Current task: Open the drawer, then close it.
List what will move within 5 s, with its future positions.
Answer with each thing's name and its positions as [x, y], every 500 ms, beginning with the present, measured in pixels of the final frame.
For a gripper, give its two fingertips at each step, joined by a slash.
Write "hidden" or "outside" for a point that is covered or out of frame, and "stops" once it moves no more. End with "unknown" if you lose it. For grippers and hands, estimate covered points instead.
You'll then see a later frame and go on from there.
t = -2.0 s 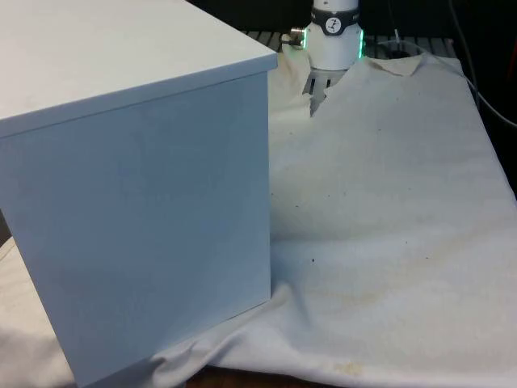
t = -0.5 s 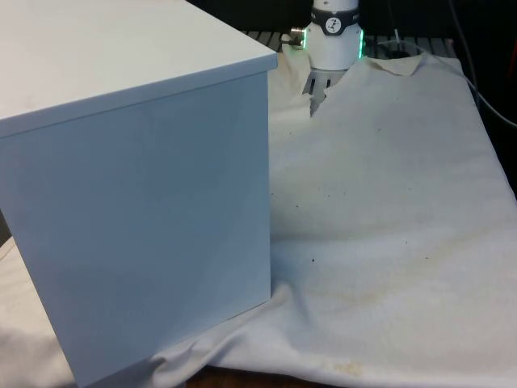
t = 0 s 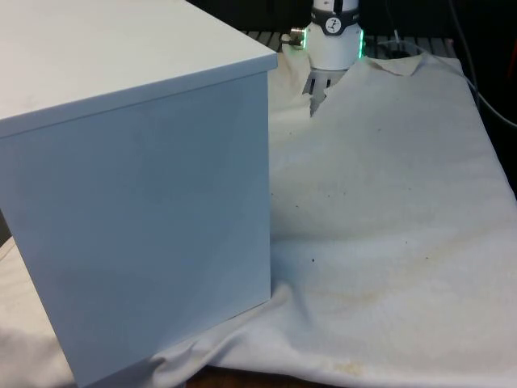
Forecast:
black robot gripper: [271, 2]/[338, 11] [262, 11]/[329, 20] [254, 20]/[321, 29] [247, 21]/[313, 31] [240, 22]/[305, 32] [234, 25]/[298, 35] [227, 31]/[289, 42] [220, 35]/[279, 49] [215, 39]/[272, 54] [214, 42]/[268, 58] [217, 46]/[264, 61]

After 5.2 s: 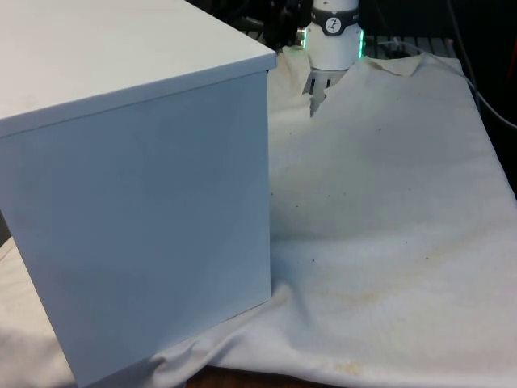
white drawer: hidden hidden [220, 79] [228, 78] [242, 73] [257, 69] [265, 66] [281, 64] [297, 61] [302, 69] [301, 79]
black robot gripper: [220, 48]/[262, 62] [228, 52]/[239, 57] [228, 51]/[237, 55] [234, 50]/[243, 54] [249, 47]/[258, 51] [264, 44]/[273, 48] [274, 41]/[283, 45] [297, 38]/[306, 42] [322, 34]/[331, 38] [319, 31]/[333, 39] [321, 32]/[347, 48]

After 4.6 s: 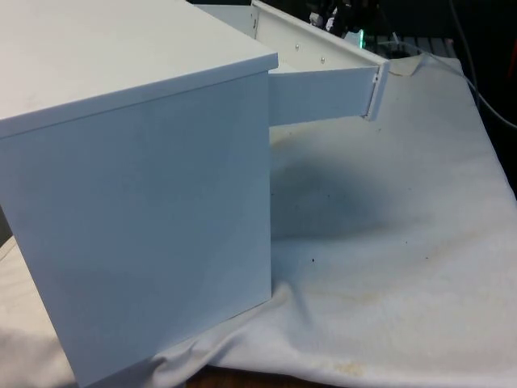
white drawer: [302, 71] [301, 81] [301, 86] [301, 86] [301, 86] [301, 86] [301, 86] [299, 86] [292, 80] [281, 73] [269, 70]
black robot gripper: [317, 31]/[333, 39] [322, 32]/[350, 50] [335, 40]/[370, 63] [352, 51]/[385, 74] [355, 62]/[377, 78] [351, 72]/[358, 77] [331, 69]/[337, 74] [311, 63]/[318, 68] [294, 51]/[302, 56] [279, 41]/[286, 46] [263, 35]/[271, 40]

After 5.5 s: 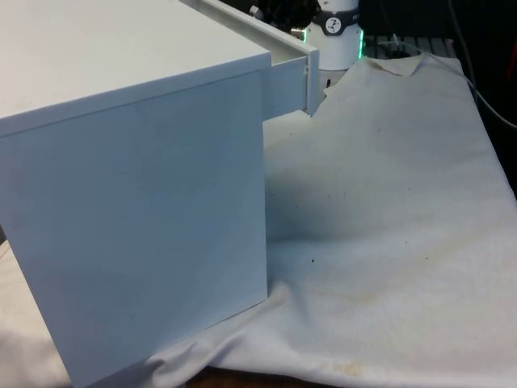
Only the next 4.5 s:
white drawer: [258, 67] [237, 72] hidden hidden hidden hidden hidden hidden hidden hidden
black robot gripper: [248, 29]/[255, 34] [225, 31]/[232, 36] [205, 33]/[213, 38] [197, 34]/[205, 39] [201, 33]/[208, 38] [210, 31]/[217, 36] [220, 29]/[227, 34] [232, 29]/[240, 34] [248, 30]/[256, 35] [258, 31]/[266, 36]

